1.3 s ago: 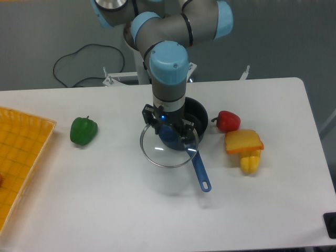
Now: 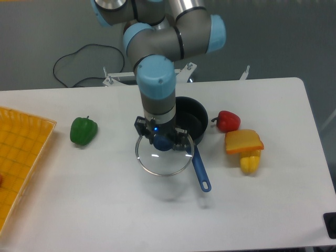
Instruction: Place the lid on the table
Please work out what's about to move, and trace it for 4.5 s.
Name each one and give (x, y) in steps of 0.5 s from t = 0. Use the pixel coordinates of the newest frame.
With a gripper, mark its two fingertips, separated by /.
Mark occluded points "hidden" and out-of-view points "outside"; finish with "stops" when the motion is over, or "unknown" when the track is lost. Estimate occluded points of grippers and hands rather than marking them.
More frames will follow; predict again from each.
glass lid with blue knob: (165, 151) (155, 165) (150, 170) (147, 172) (143, 175) (142, 177) (141, 178) stops
robot gripper: (152, 141)/(175, 144) (142, 155)/(165, 158) (137, 162)/(160, 164) (133, 165)/(156, 168) (129, 169)/(152, 172) (128, 171)/(150, 174) (127, 172)/(149, 175) (126, 173)/(149, 176) (126, 170)/(150, 176) (126, 167)/(153, 176)

